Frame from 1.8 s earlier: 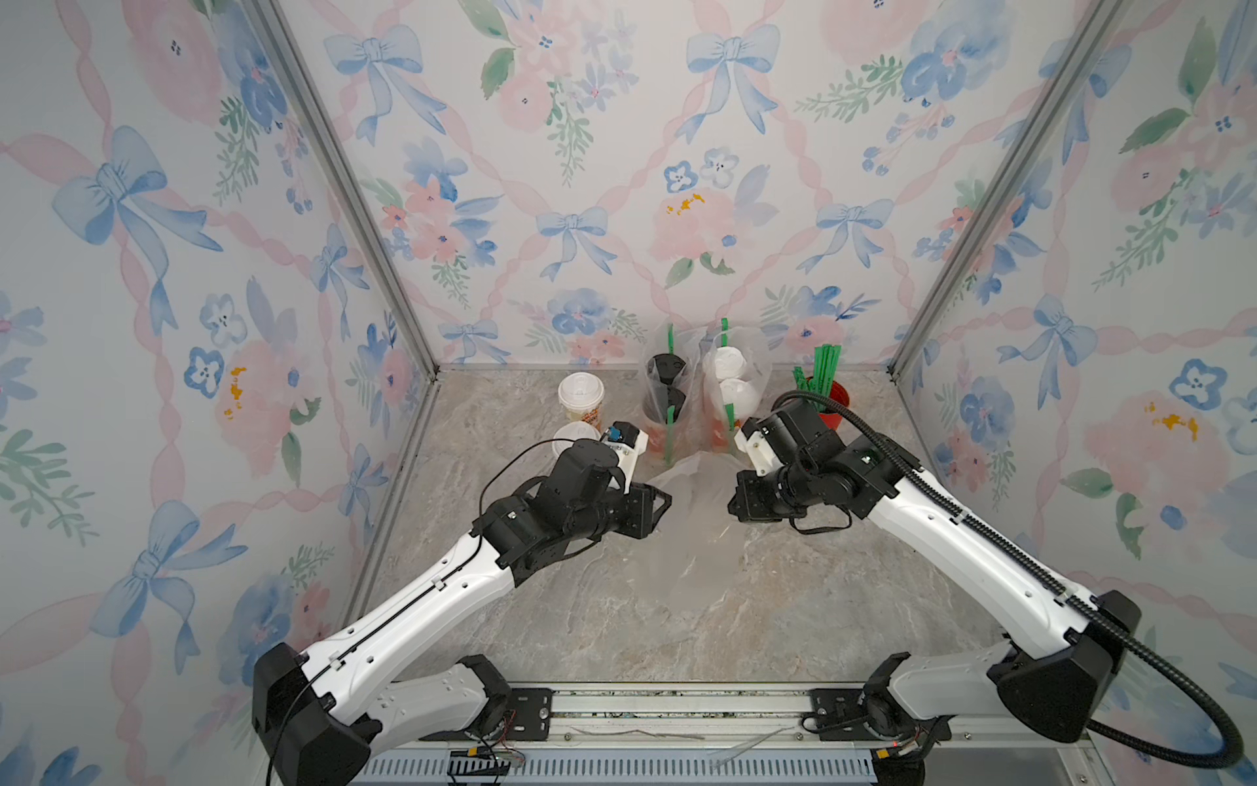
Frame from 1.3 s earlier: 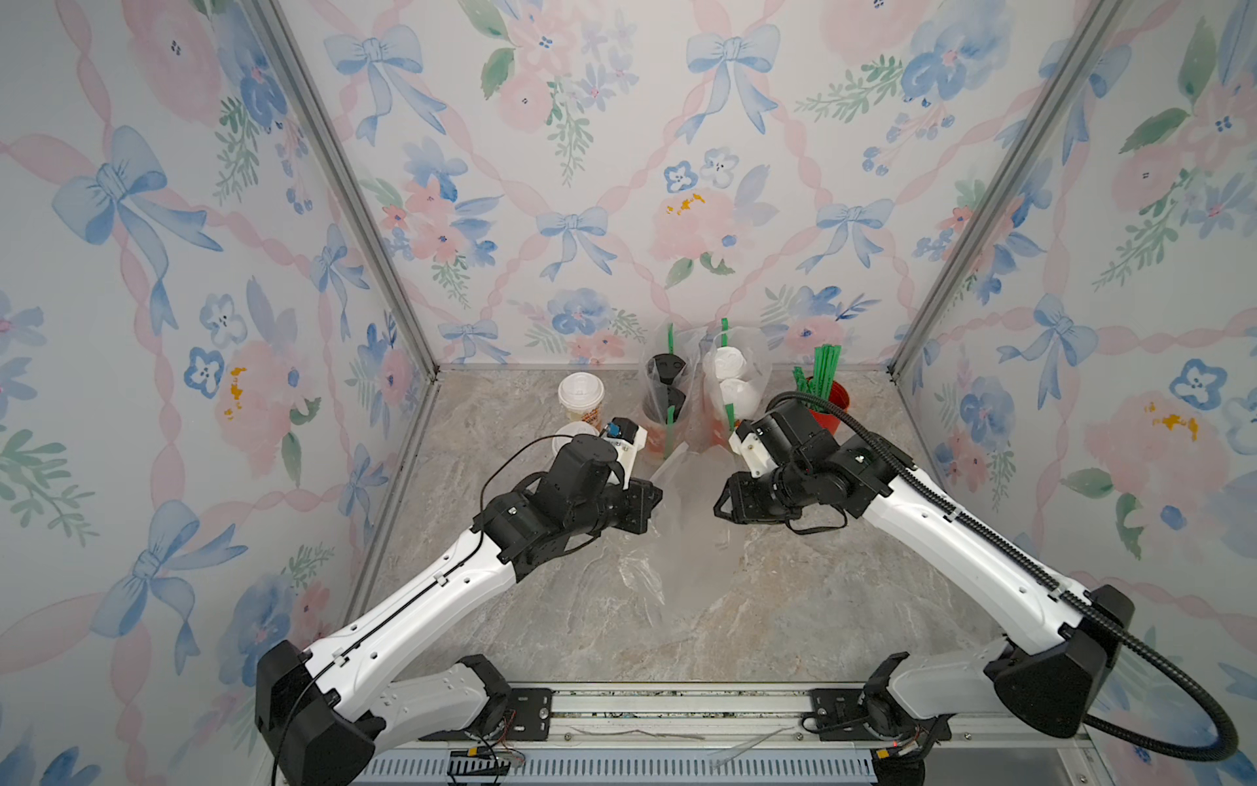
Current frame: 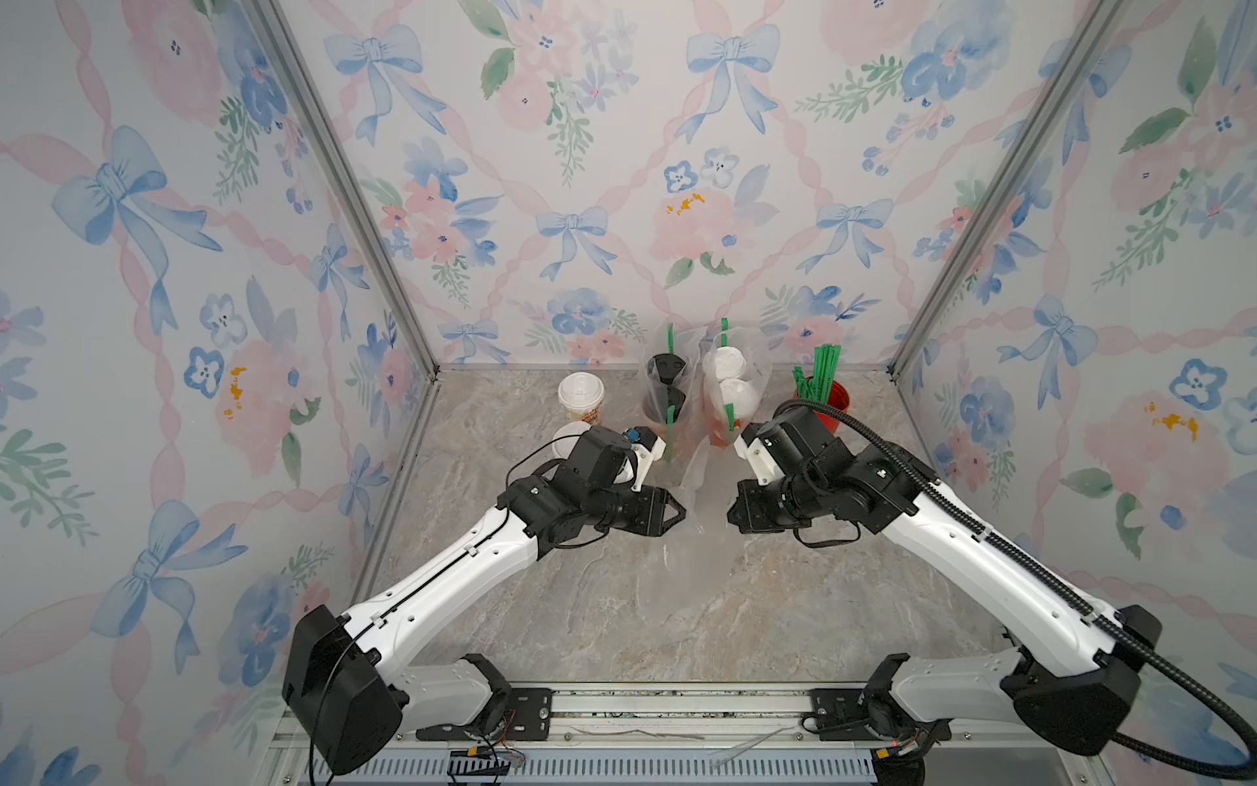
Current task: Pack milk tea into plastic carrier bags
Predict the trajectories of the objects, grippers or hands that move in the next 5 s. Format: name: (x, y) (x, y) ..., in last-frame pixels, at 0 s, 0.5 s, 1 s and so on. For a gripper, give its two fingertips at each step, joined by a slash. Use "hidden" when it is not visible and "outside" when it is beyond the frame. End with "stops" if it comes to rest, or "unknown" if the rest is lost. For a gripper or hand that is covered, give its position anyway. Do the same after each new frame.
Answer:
clear plastic carrier bag: (689, 534) (699, 531) (705, 531) (704, 531) (702, 531) (701, 531) (701, 533) (701, 536) (691, 521) (686, 509) (684, 507)
robot's left gripper: (664, 511)/(684, 514) (664, 502)/(694, 510) (668, 545)/(698, 553) (689, 562)/(696, 563) (663, 565)/(665, 565) (636, 534)/(667, 537) (633, 510)/(662, 508) (658, 519)/(663, 519) (639, 499)/(639, 499) (617, 504)/(627, 503) (580, 456)/(615, 456)
robot's right gripper: (730, 518)/(730, 518) (729, 505)/(729, 505) (728, 508)/(728, 508) (726, 509)/(726, 509) (747, 498)/(747, 498) (734, 512)/(734, 512) stops

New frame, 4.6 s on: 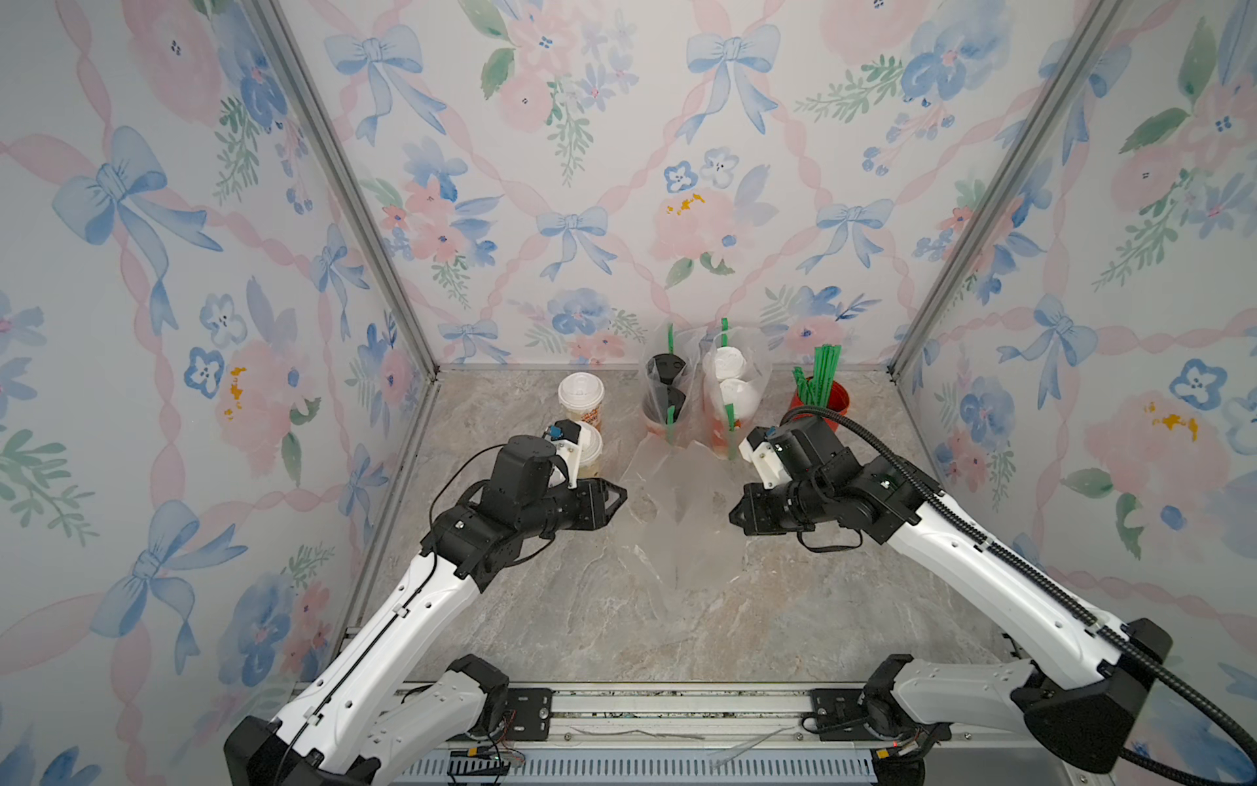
cream milk tea cup with white lid: (579, 460) (579, 460) (579, 460) (579, 460) (579, 460) (579, 460) (581, 460) (583, 460) (597, 441) (620, 411) (632, 401)
robot's left gripper: (608, 494)/(625, 493) (566, 450)/(604, 451) (554, 440)/(593, 441) (557, 436)/(596, 436) (560, 437)/(598, 437) (560, 438)/(600, 439) (562, 437)/(598, 438) (563, 439)/(596, 440) (569, 404)/(604, 406) (590, 382)/(629, 387) (595, 376)/(636, 383)

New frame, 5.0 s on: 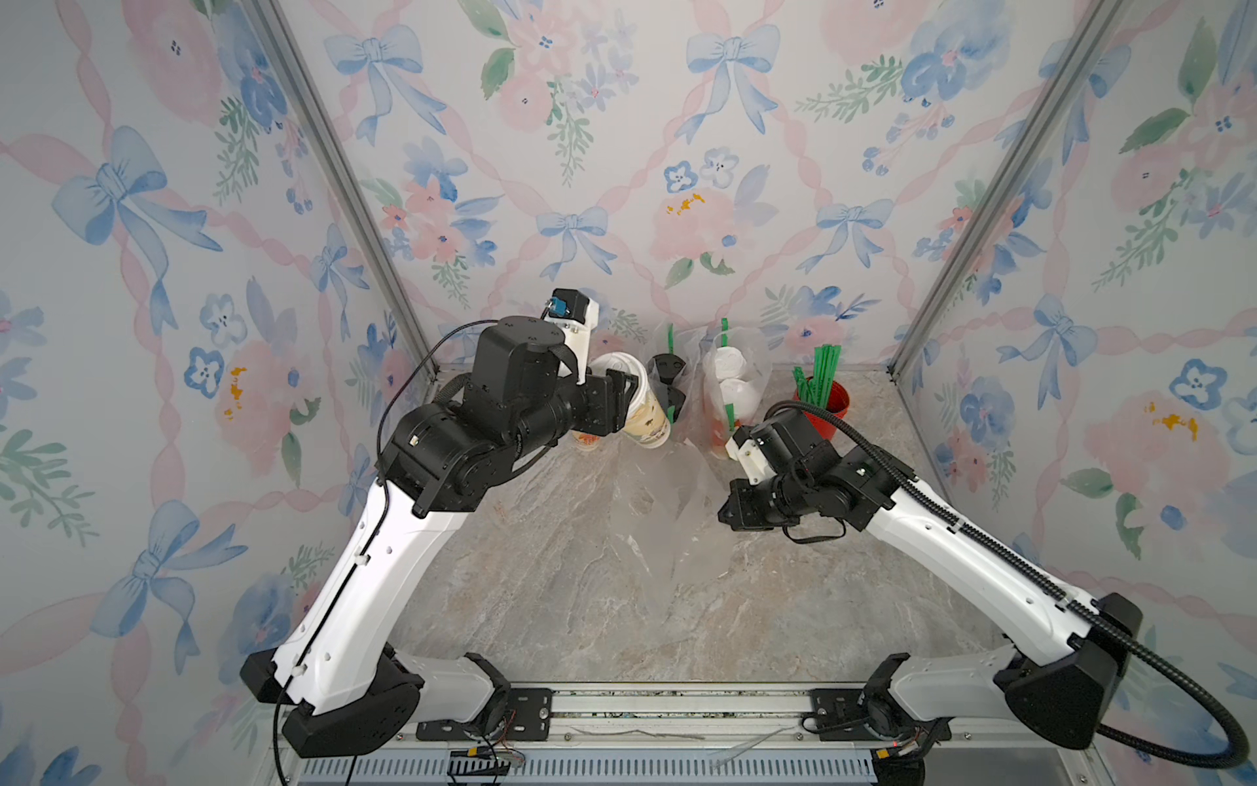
cream milk tea cup with white lid: (632, 401) (650, 437) (666, 464) (675, 475) (676, 492) stops
robot's left gripper: (595, 376)/(636, 383) (623, 405)/(661, 412) (641, 428)/(678, 435) (654, 444)/(689, 450) (657, 471)/(690, 476) (658, 481)/(695, 486) (648, 479)/(690, 484) (598, 474)/(629, 472) (610, 519)/(634, 518) (631, 510)/(632, 510) (636, 460)/(636, 460)
robot's right gripper: (720, 517)/(720, 517) (719, 518)/(719, 518) (718, 519)/(718, 519) (717, 518)/(717, 518) (716, 517)/(716, 517) (715, 518)/(715, 518) (715, 519)/(715, 519) (717, 520)/(717, 520) (718, 520)/(718, 520) (720, 519)/(720, 519) (729, 491)/(729, 491)

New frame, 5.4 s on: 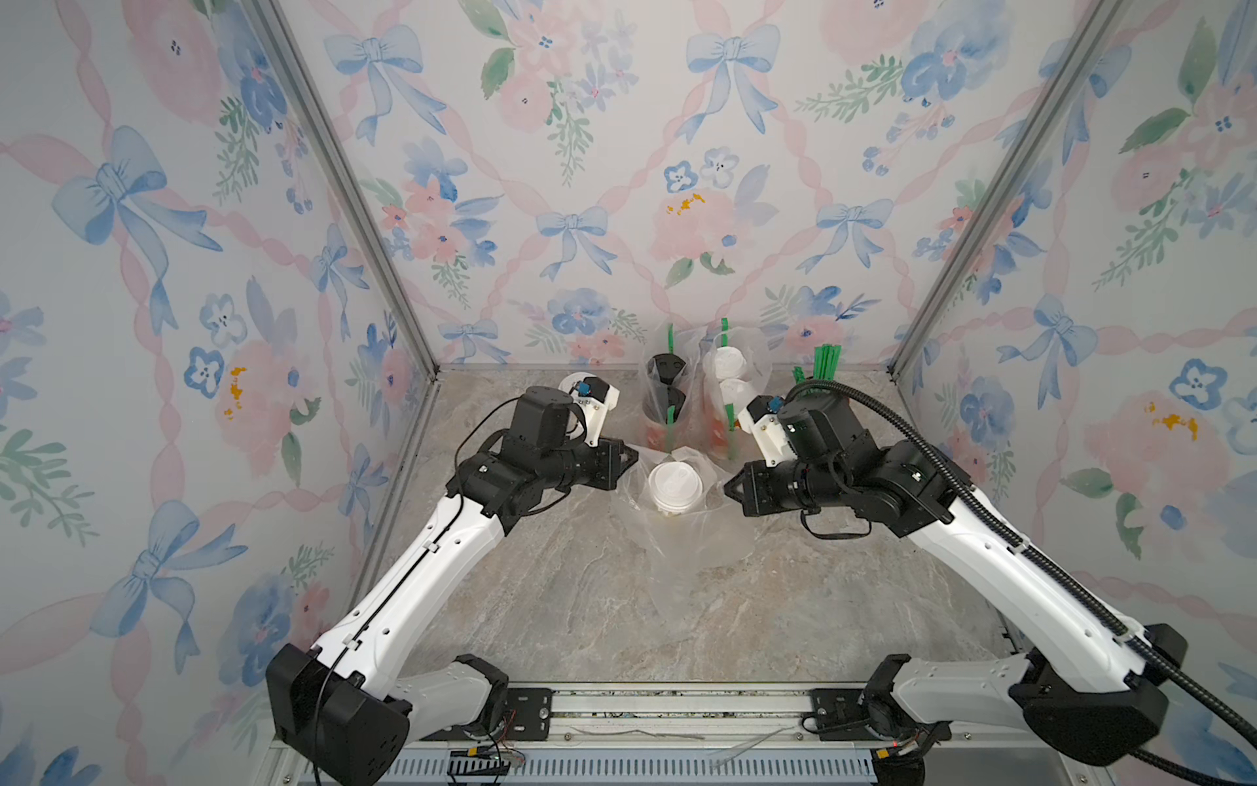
clear plastic carrier bag: (676, 507) (666, 521) (661, 528) stops
orange-patterned milk tea cup with white lid: (583, 407) (583, 407) (583, 407) (583, 407) (583, 407) (583, 407) (584, 408) (585, 409) (587, 408) (596, 396) (606, 383)
robot's left gripper: (637, 457)/(637, 457) (628, 475)/(640, 478) (612, 495)/(635, 499) (575, 451)/(612, 455) (556, 399)/(598, 400) (559, 388)/(597, 387) (563, 381)/(601, 381) (567, 386)/(602, 386) (570, 386)/(601, 388) (571, 381)/(601, 383) (578, 350)/(613, 353)
robot's right gripper: (726, 491)/(726, 491) (711, 516)/(714, 515) (691, 530)/(716, 527) (702, 505)/(713, 504) (704, 503)/(707, 503) (702, 502)/(705, 502) stops

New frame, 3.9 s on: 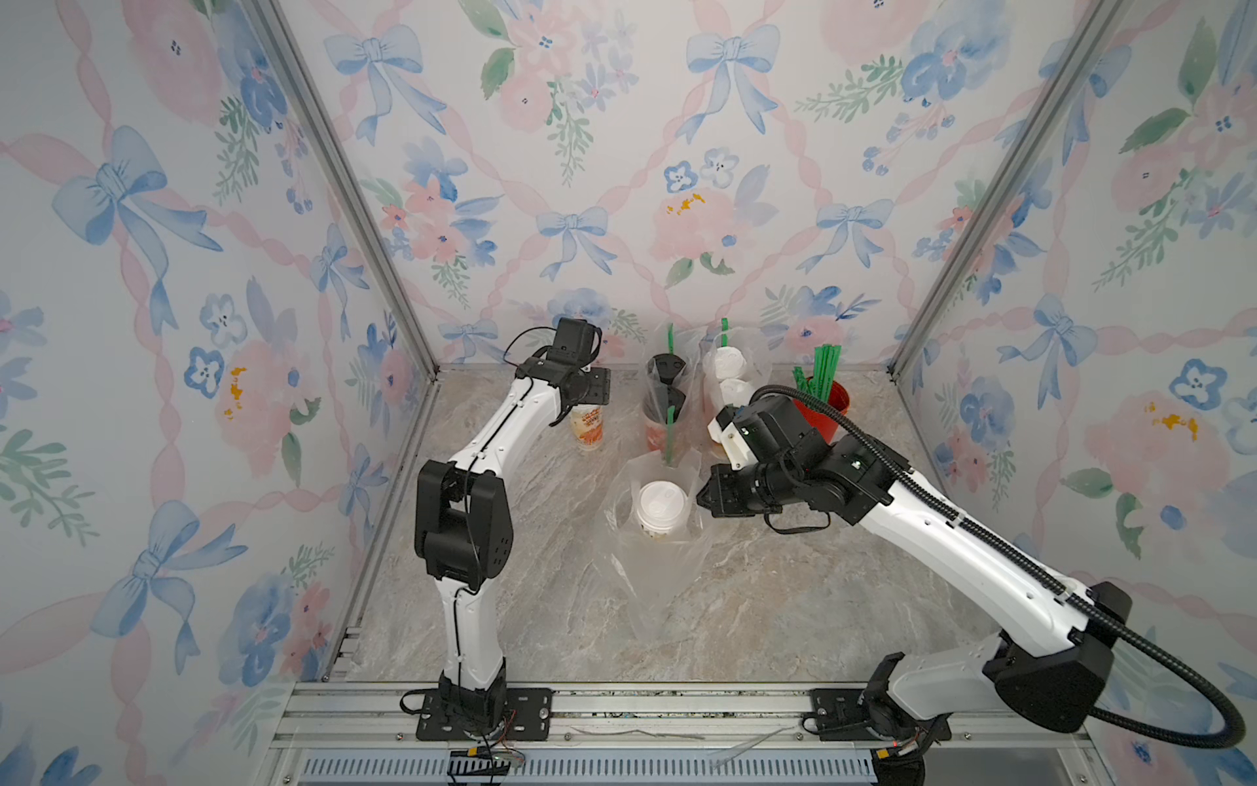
orange-patterned milk tea cup with white lid: (585, 411) (595, 398) (604, 386) (618, 385) (631, 415) (648, 469) (647, 503) (657, 533) (650, 562) (640, 591) (650, 580)
robot's left gripper: (568, 386)/(602, 387) (571, 385)/(601, 387) (577, 355)/(611, 358) (581, 352)/(619, 356) (583, 379)/(622, 386) (615, 439)/(652, 450) (613, 464)/(652, 476) (634, 496)/(671, 512) (637, 524)/(674, 540) (629, 547)/(665, 563) (628, 537)/(675, 556)

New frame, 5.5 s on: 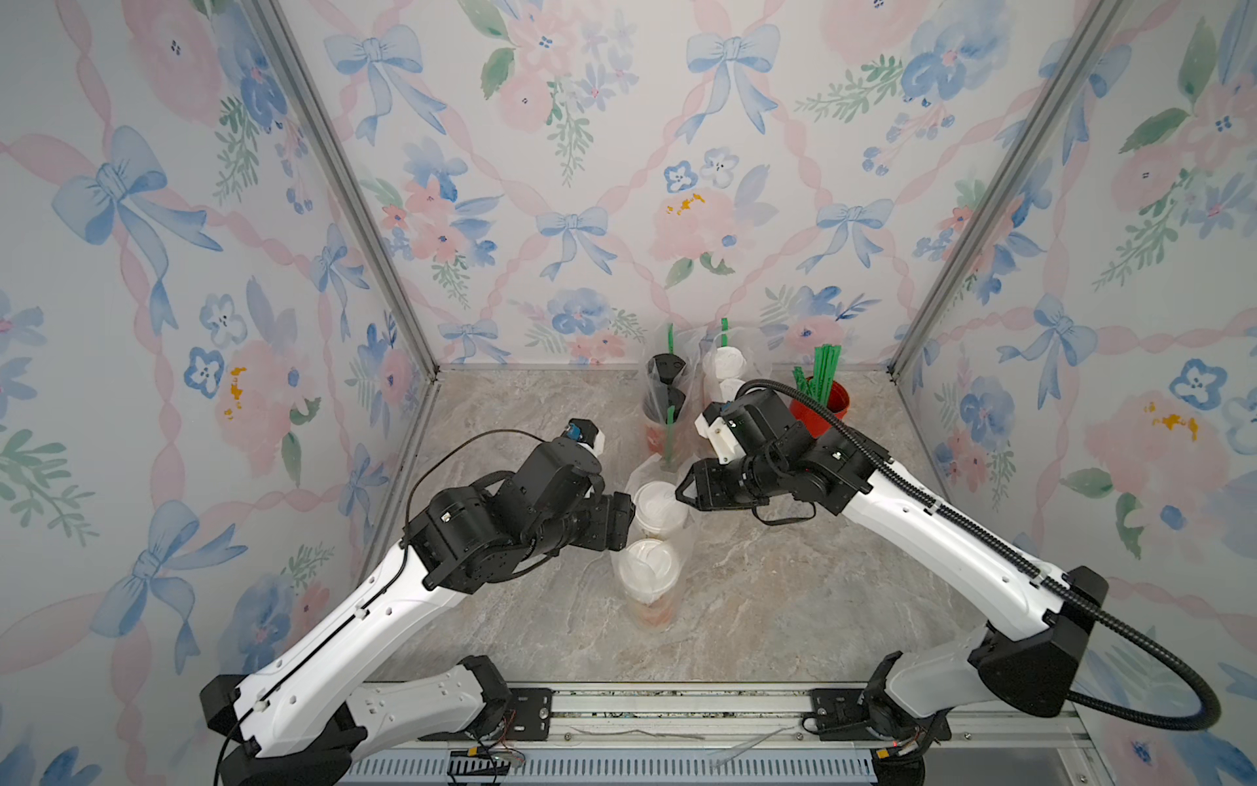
robot's left gripper: (584, 503)/(634, 512) (602, 534)/(632, 541) (620, 539)/(620, 540) (623, 523)/(623, 523) (614, 523)/(634, 530) (605, 489)/(642, 506) (613, 462)/(645, 474) (614, 454)/(647, 465) stops
robot's right gripper: (677, 496)/(697, 495) (681, 533)/(708, 528) (702, 532)/(702, 532) (704, 511)/(704, 511) (695, 522)/(714, 518) (720, 481)/(746, 479) (796, 409)/(816, 413) (826, 395)/(842, 397) (831, 384)/(838, 385) (829, 368)/(834, 369) (821, 362)/(830, 364)

